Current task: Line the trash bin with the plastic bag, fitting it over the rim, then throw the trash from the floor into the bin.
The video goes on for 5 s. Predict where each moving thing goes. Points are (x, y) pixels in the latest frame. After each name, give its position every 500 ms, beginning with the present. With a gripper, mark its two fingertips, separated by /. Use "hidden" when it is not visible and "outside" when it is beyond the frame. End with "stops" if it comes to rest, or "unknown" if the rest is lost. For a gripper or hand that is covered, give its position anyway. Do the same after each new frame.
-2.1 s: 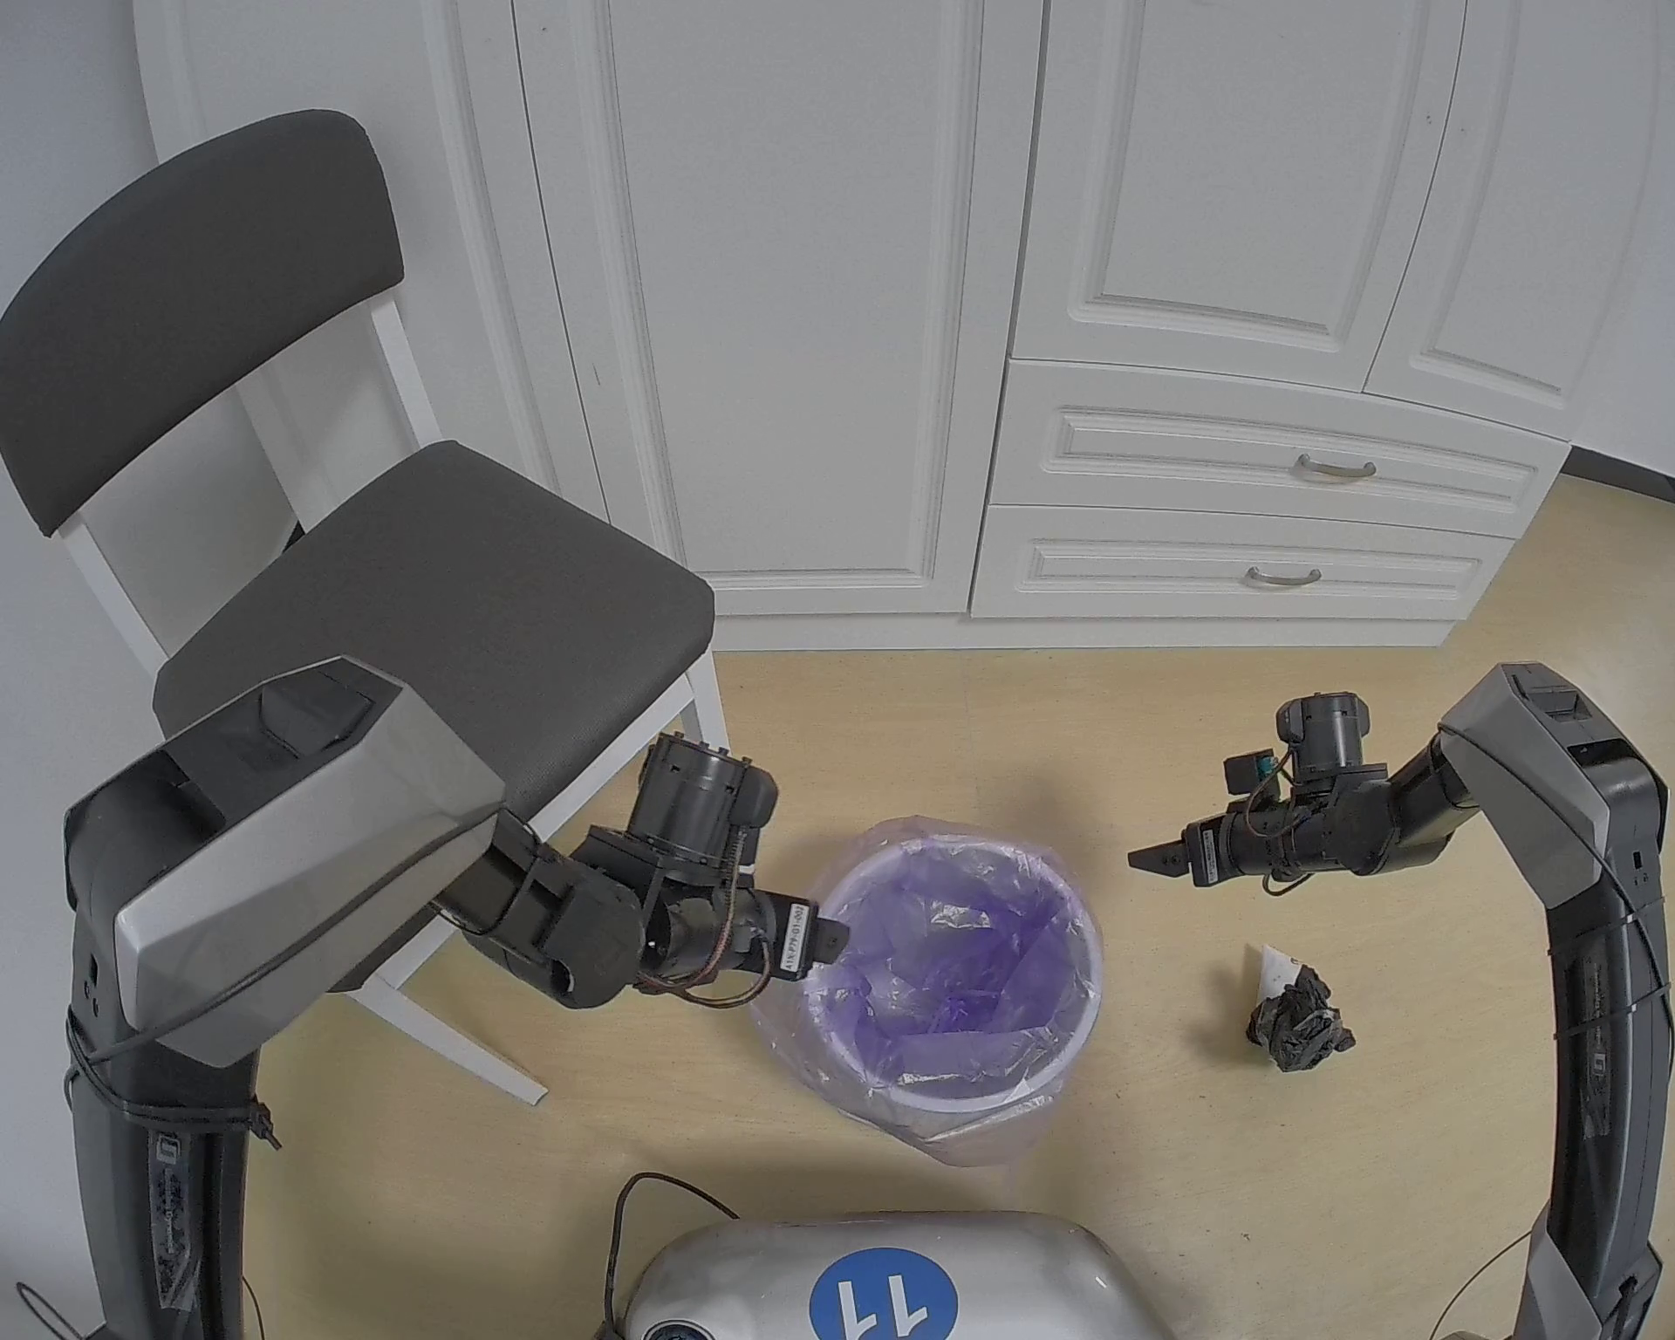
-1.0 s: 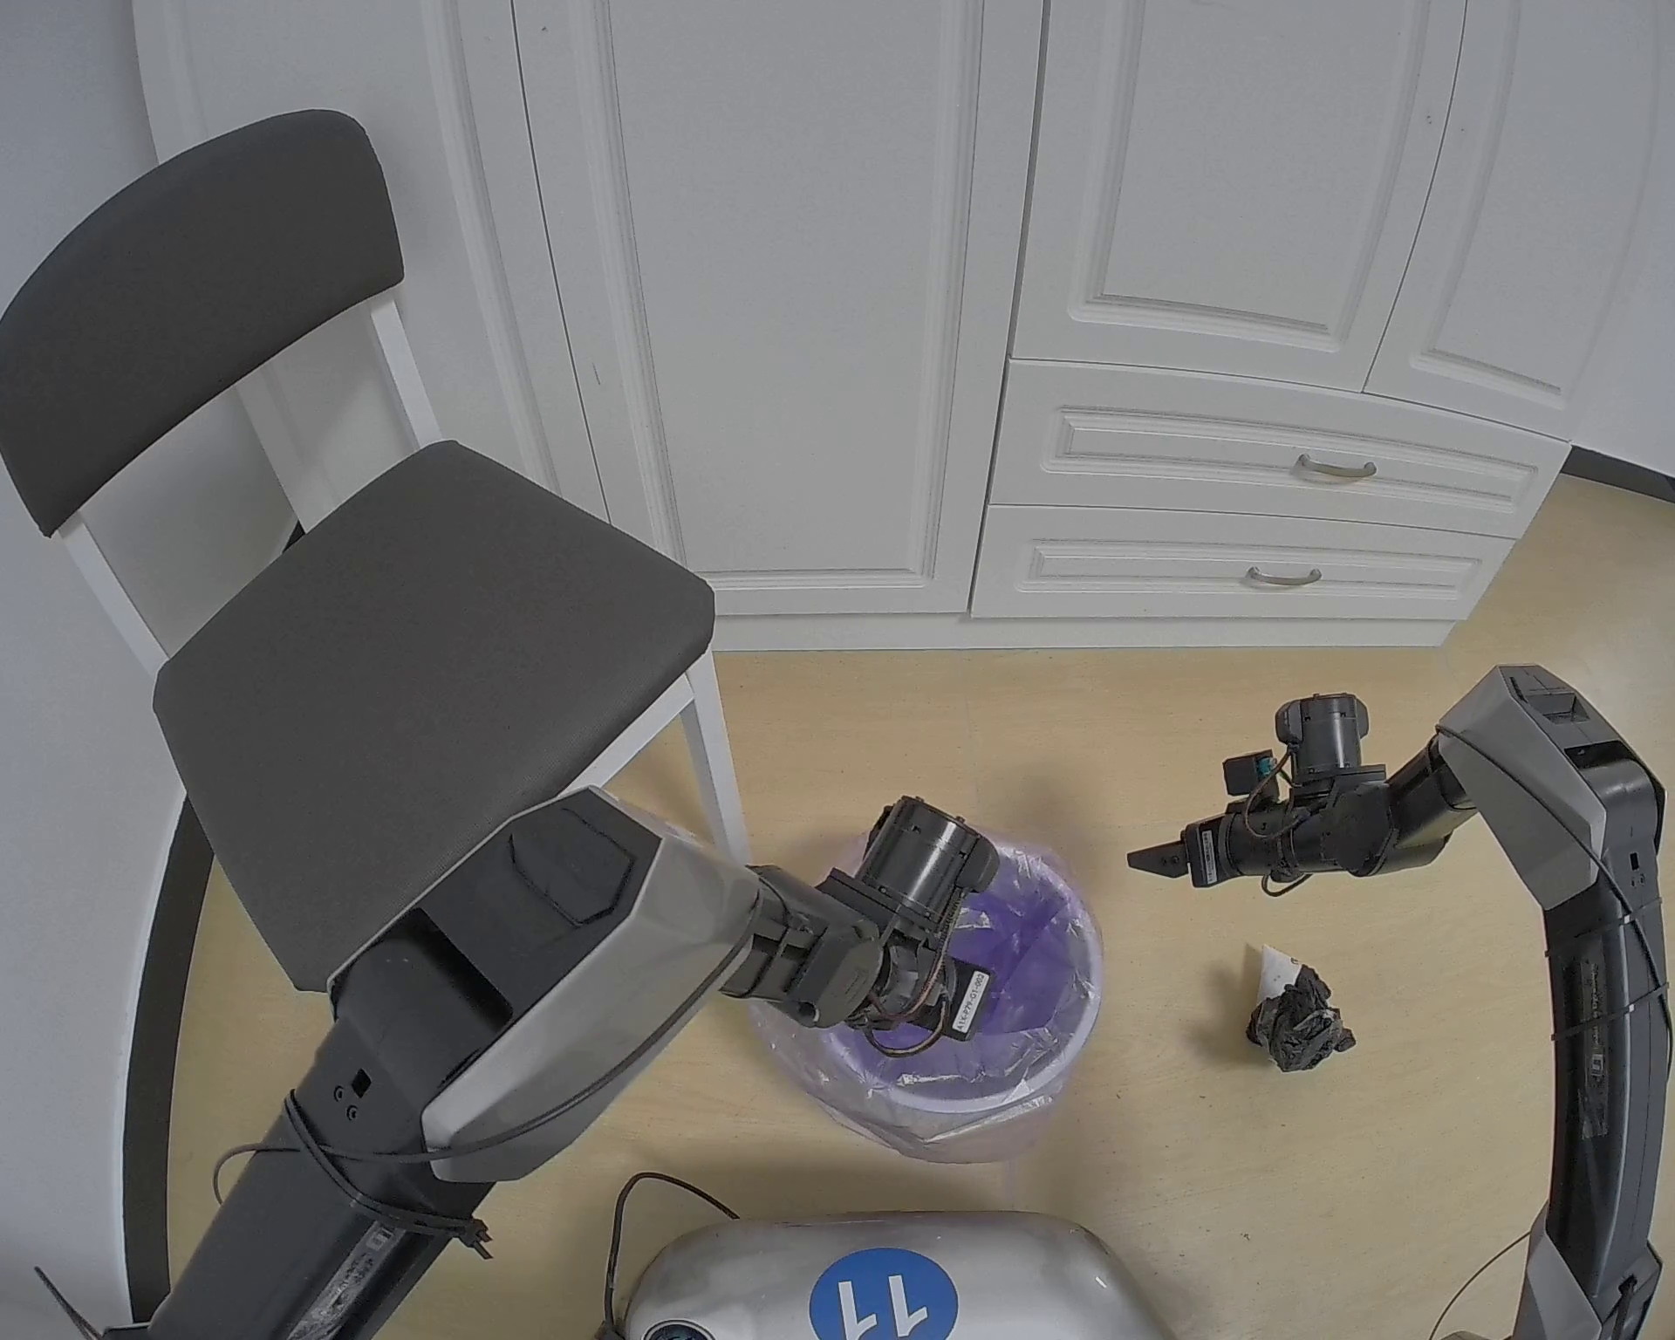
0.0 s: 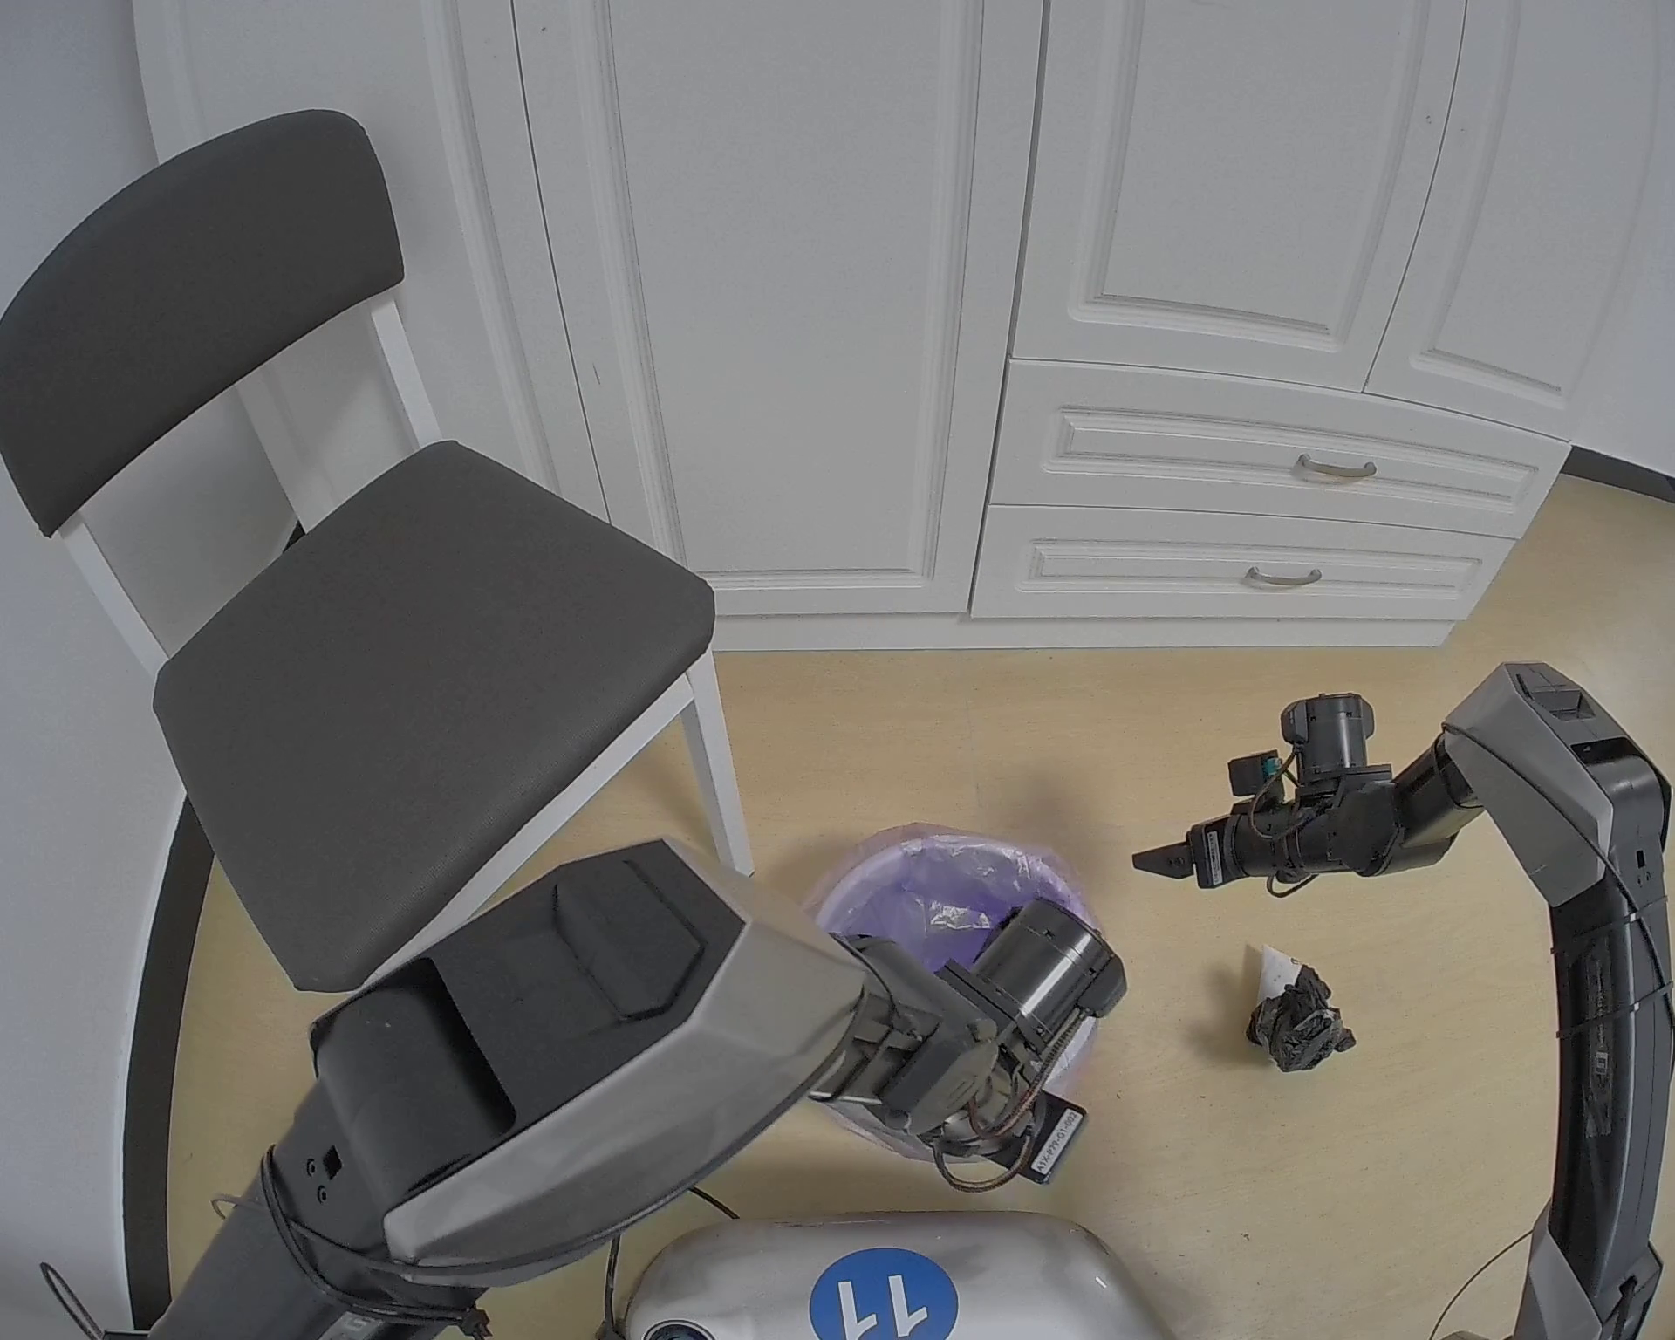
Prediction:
white round trash bin: (947, 974) (947, 974) (947, 974) (947, 974) (947, 974) (947, 974) (947, 974) (947, 974) (944, 964) (938, 949) (932, 934)
purple plastic bag: (937, 987) (935, 987) (934, 987) (933, 987) (932, 987) (932, 988) (933, 989) (934, 991) (933, 979) (931, 958) (924, 942)
robot's left gripper: (1011, 1135)/(1017, 1138) (1020, 1066)/(1027, 1068) (811, 854)/(819, 855) (575, 878)/(666, 885) (509, 899)/(631, 912) (508, 909)/(631, 926) (520, 921)/(644, 941) (522, 925)/(645, 945) (528, 926)/(652, 948) stops
robot's right gripper: (1139, 861)/(1211, 837) (1133, 862)/(1206, 835) (1122, 883)/(1198, 848) (1041, 946)/(1122, 892) (959, 1005)/(1058, 937) (1000, 1039)/(1081, 946) (1034, 1057)/(1111, 958) (1098, 1000)/(1178, 906) (1102, 977)/(1182, 900) (1072, 923)/(1162, 882) (1062, 888)/(1149, 869)

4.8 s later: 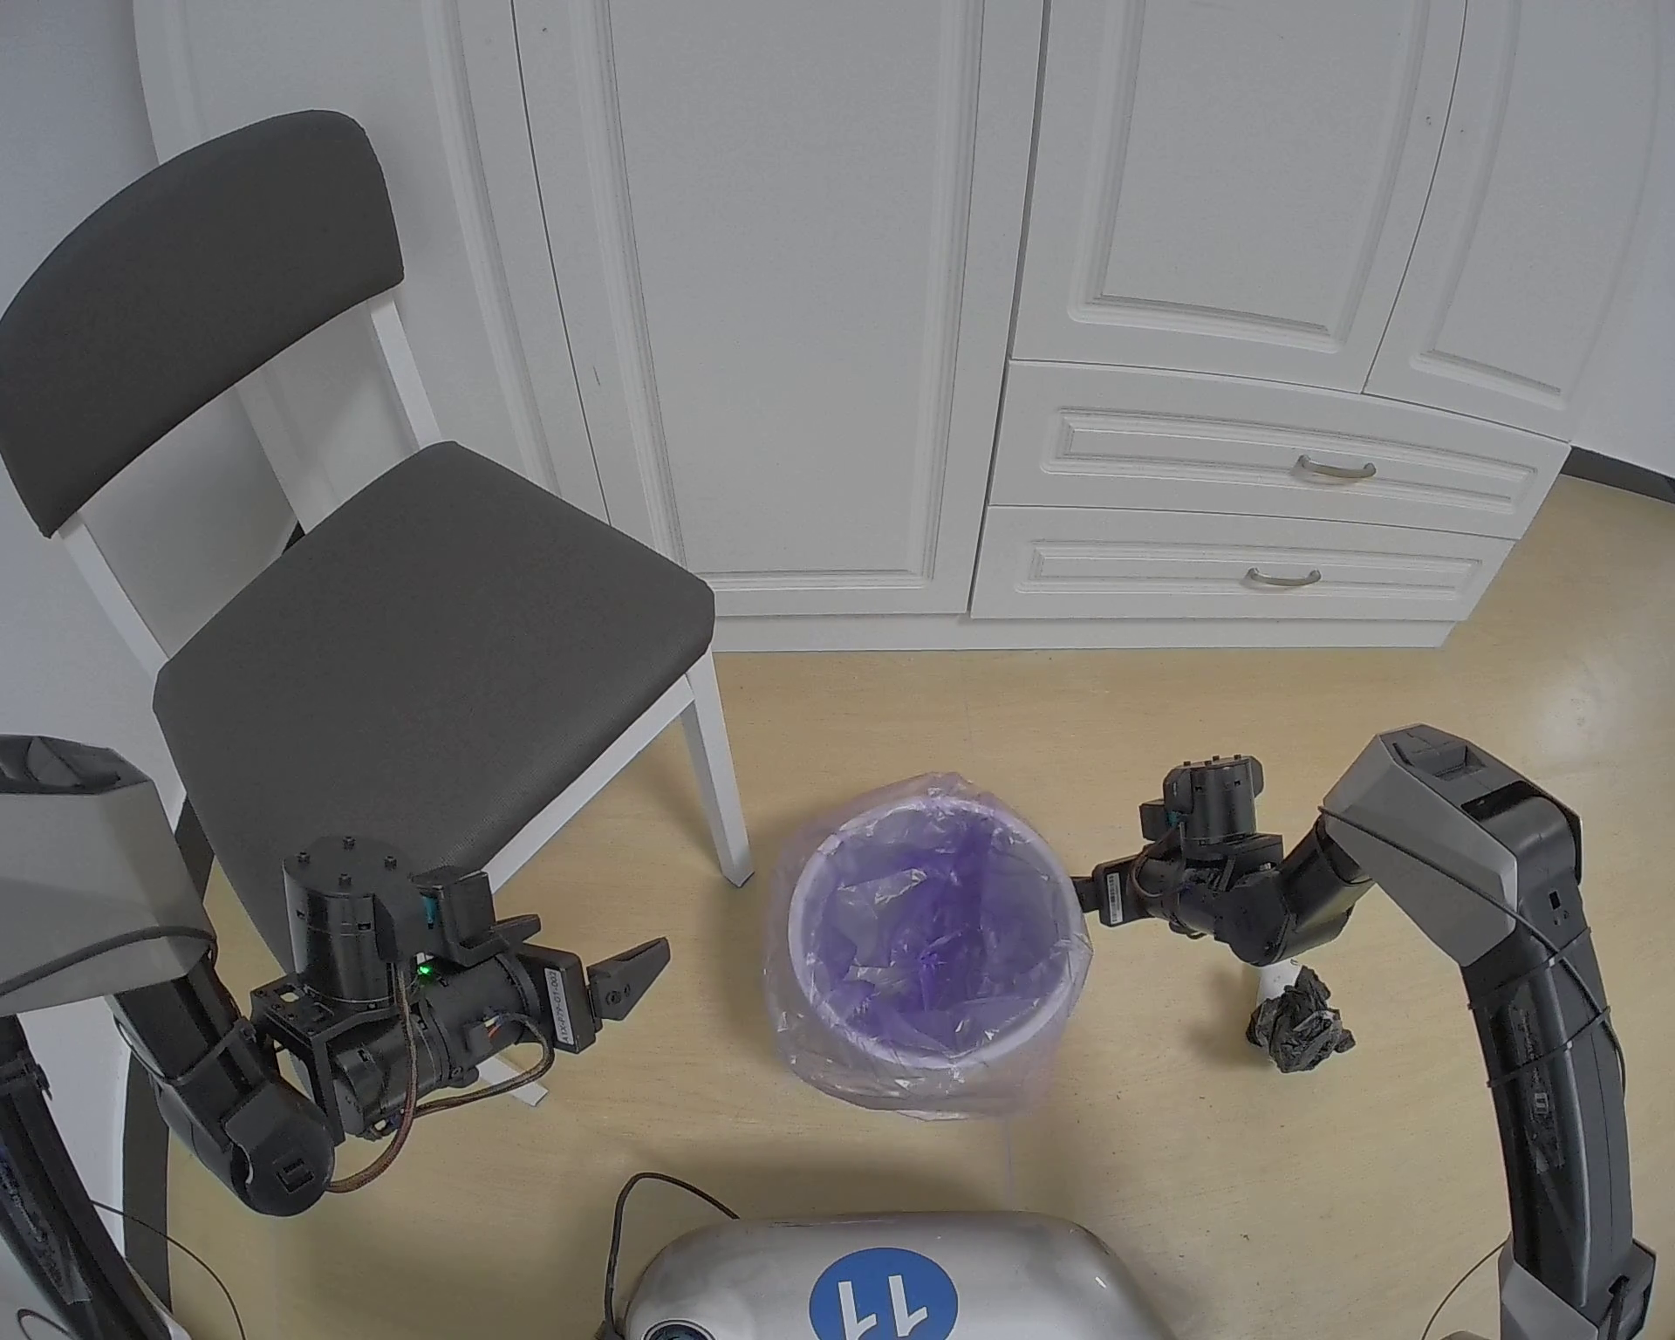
white round trash bin: (934, 940) (932, 934) (929, 934) (917, 924) (906, 911) stops
purple plastic bag: (929, 945) (924, 942) (922, 941) (911, 931) (898, 919) stops
robot's left gripper: (539, 931)/(662, 953) (539, 937)/(662, 960) (545, 945)/(668, 969) (552, 934)/(674, 960) (558, 957)/(679, 987) (568, 979)/(688, 1014) (577, 990)/(696, 1026) stops
robot's right gripper: (1066, 883)/(1156, 859) (1095, 903)/(1180, 872) (1107, 1002)/(1164, 925) (1039, 979)/(1092, 903) (1029, 948)/(1071, 876) (1034, 974)/(1067, 902) (1029, 944)/(1035, 930) (1048, 936)/(1049, 933) (1071, 930)/(1073, 927) (1028, 932)/(1030, 929) (1013, 954)/(1031, 924)

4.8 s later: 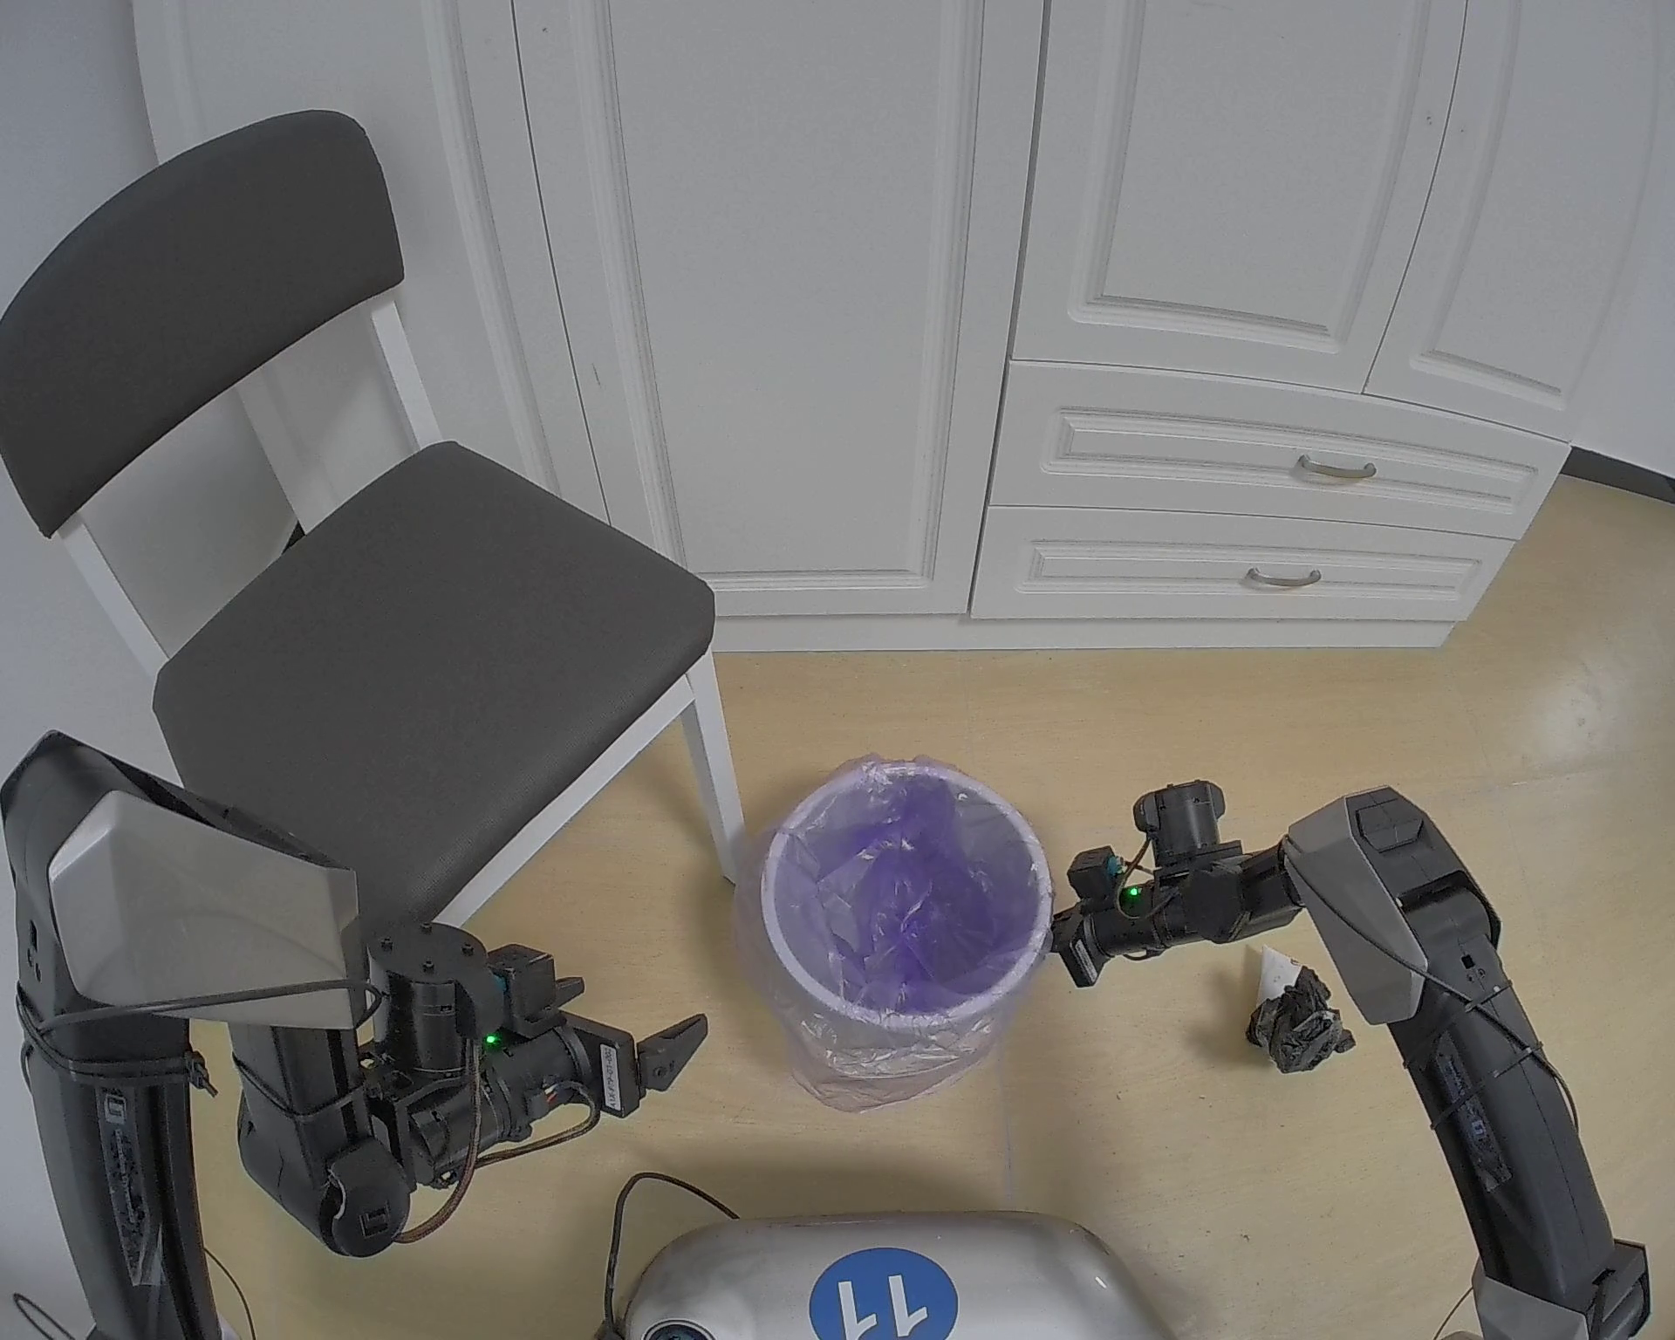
robot's left gripper: (582, 993)/(700, 1028) (579, 993)/(698, 1028) (578, 968)/(700, 1007) (565, 927)/(703, 974) (507, 853)/(659, 907) (483, 823)/(639, 880) (471, 809)/(629, 867) (478, 820)/(635, 878) (488, 835)/(643, 895) stops
robot's right gripper: (1017, 941)/(1019, 937) (1057, 974)/(1090, 909) (1135, 958)/(1168, 902) (1217, 889)/(1294, 863) (1259, 919)/(1346, 898) (1242, 904)/(1324, 899) (1218, 979)/(1298, 975) (1271, 995)/(1346, 953) (1268, 1015)/(1338, 965) (1287, 996)/(1317, 974) (1299, 985)/(1302, 982)

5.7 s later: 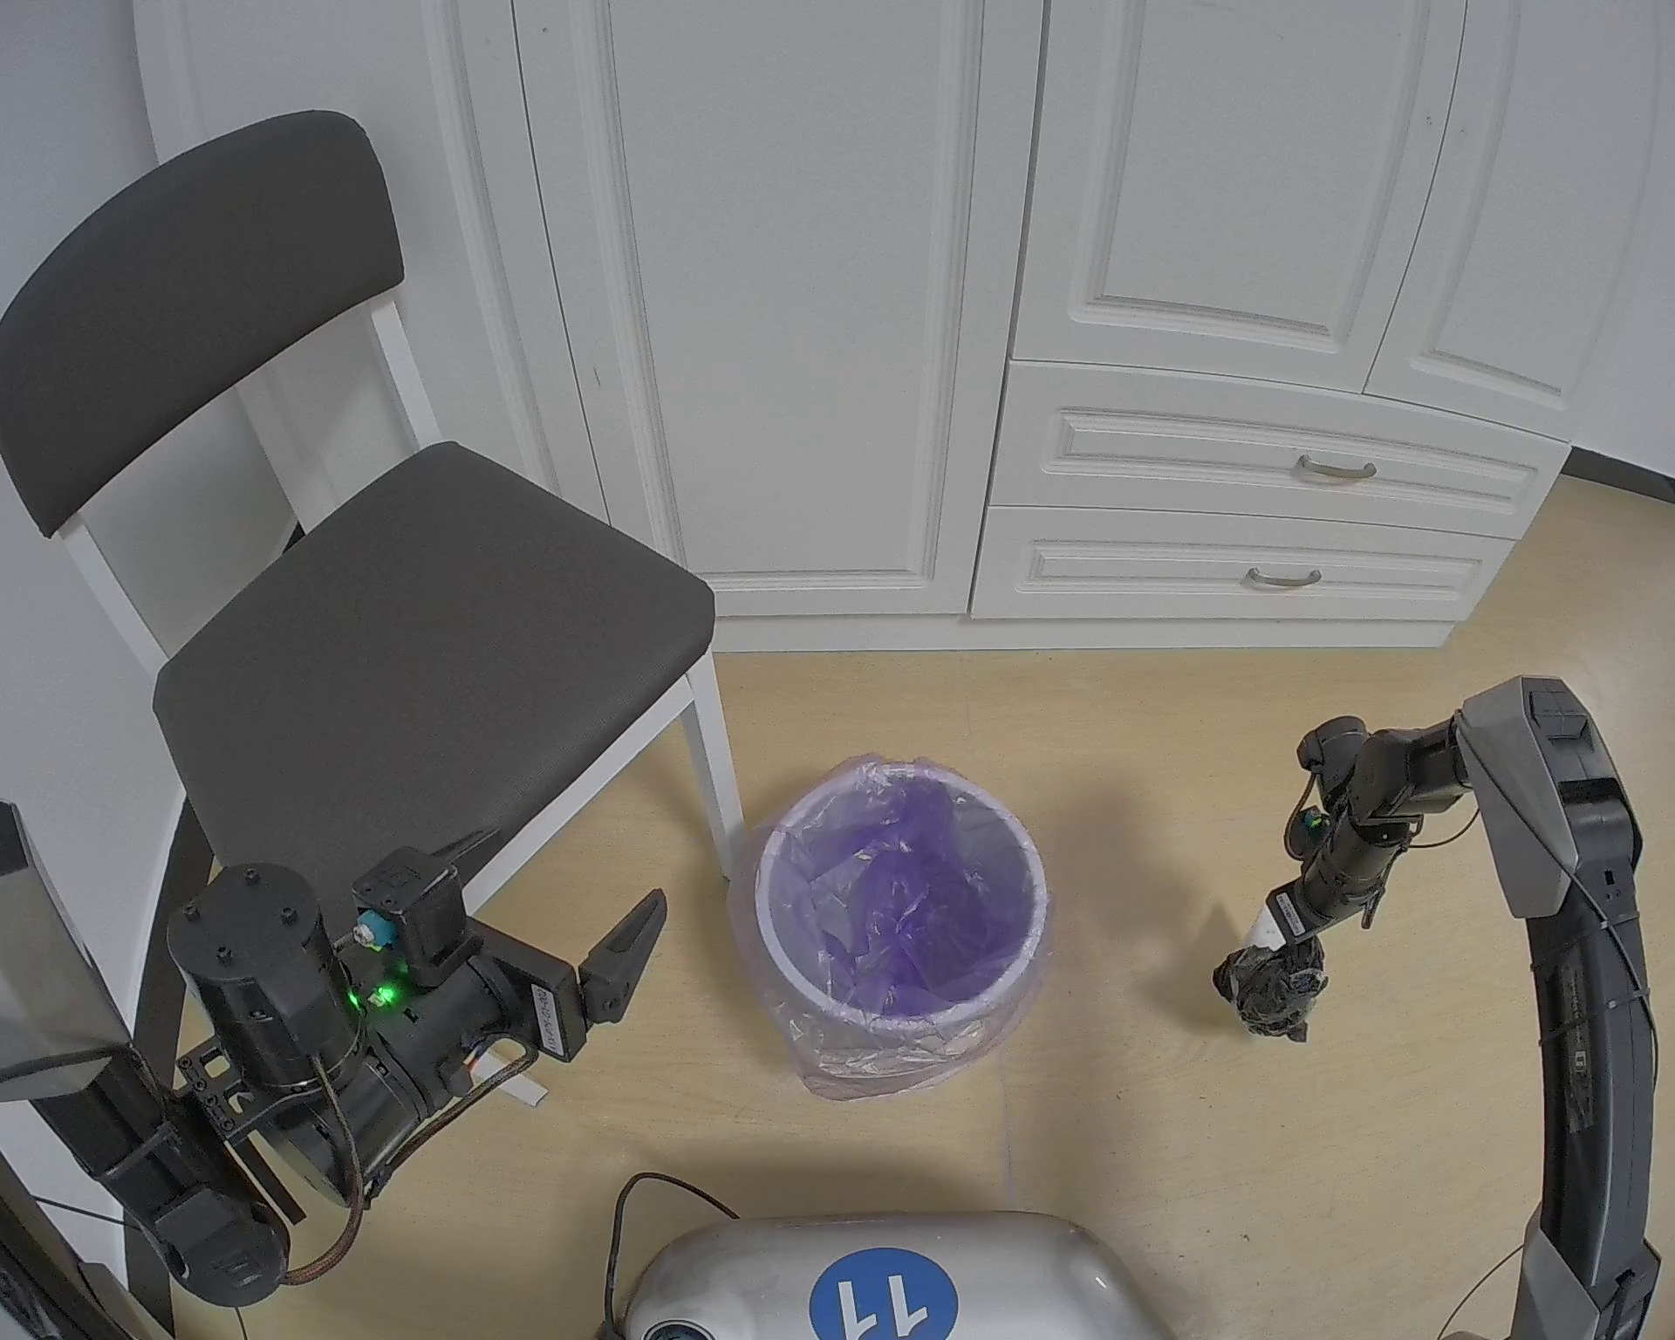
crumpled black and white trash: (1269, 979) (1291, 941) (1286, 909) (1248, 870) (1136, 830) (992, 857) (877, 887) (878, 918) (871, 919) (866, 895) (853, 893)
robot's left gripper: (501, 844)/(656, 906) (500, 825)/(661, 893) (498, 814)/(663, 886) (490, 804)/(657, 875) (480, 790)/(648, 862) (469, 776)/(639, 846) (464, 773)/(633, 841) (465, 777)/(634, 845) (468, 780)/(637, 849) (475, 787)/(642, 856) (479, 793)/(646, 862)
robot's right gripper: (1300, 939)/(1304, 937) (1325, 898)/(1329, 896) (1330, 875)/(1334, 873) (1306, 824)/(1311, 822) (1178, 760)/(1184, 759) (995, 774)/(1001, 774) (910, 832)/(915, 832) (894, 888)/(898, 888) (906, 874)/(911, 875) (918, 838)/(922, 840) (909, 846)/(913, 849)

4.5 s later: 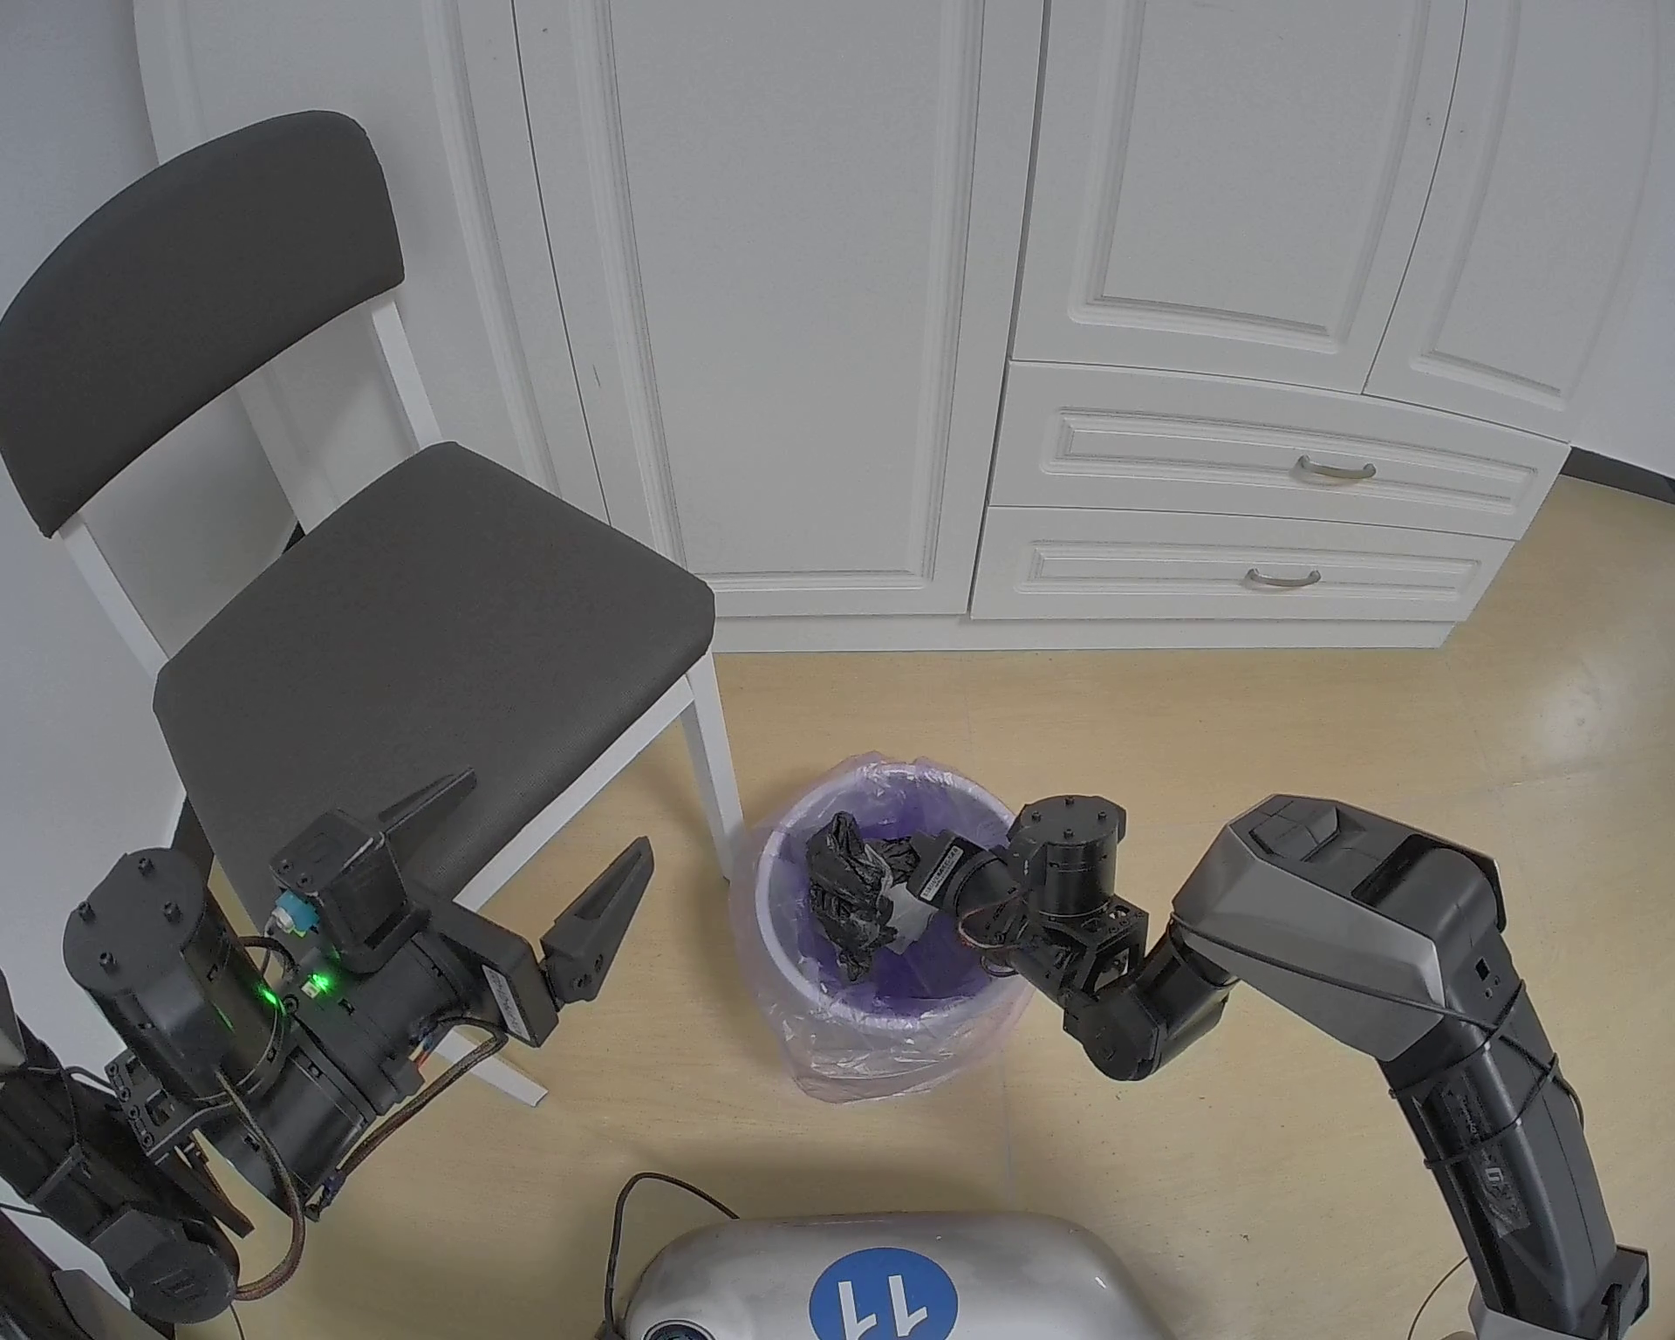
crumpled black and white trash: (866, 895) (853, 893) (851, 895) (866, 924) (877, 950) stops
robot's left gripper: (475, 787)/(642, 856) (479, 793)/(646, 862) (481, 796)/(648, 866) (484, 802)/(651, 872) (484, 802)/(650, 872) (484, 800)/(651, 869) (421, 745)/(589, 813) (221, 673)/(370, 693) (134, 628)/(281, 635) (48, 612)/(189, 608) outside/(106, 661)
robot's right gripper: (918, 838)/(922, 840) (909, 846)/(913, 849) (882, 833)/(886, 836) (904, 839)/(908, 842) (878, 806)/(957, 864) (897, 768)/(984, 825) (1070, 775)/(1181, 779) (1366, 626)/(1466, 644) (1486, 632)/(1582, 655) (1578, 562)/(1669, 588) outside

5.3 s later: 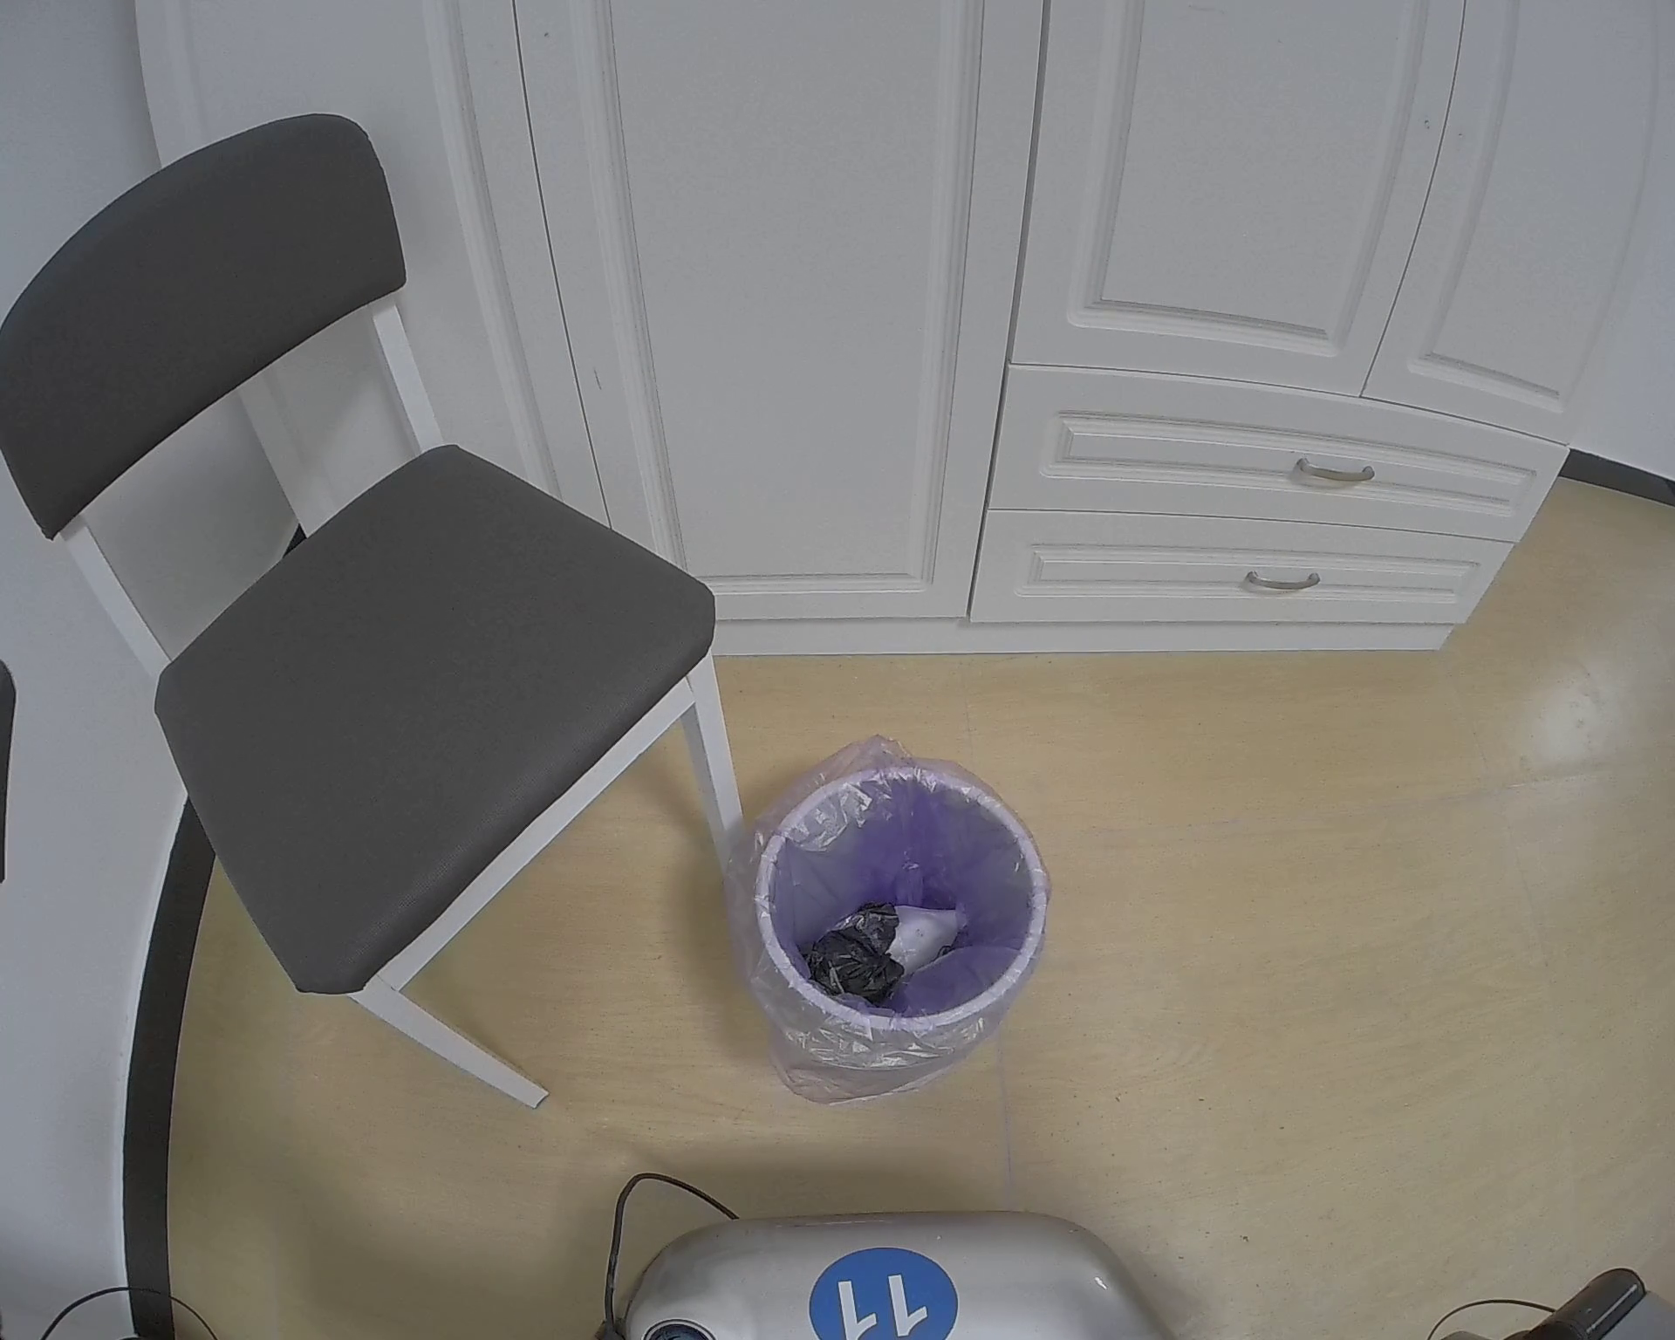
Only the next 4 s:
robot's left gripper: outside/(4, 680) outside outside outside outside/(93, 1106) (15, 1104)/(122, 1131) (53, 1118)/(167, 1165) (73, 1126)/(195, 1188) (75, 1127)/(197, 1190)
robot's right gripper: outside outside outside outside outside outside outside (1597, 1101)/outside (1560, 1139)/(1651, 1081)

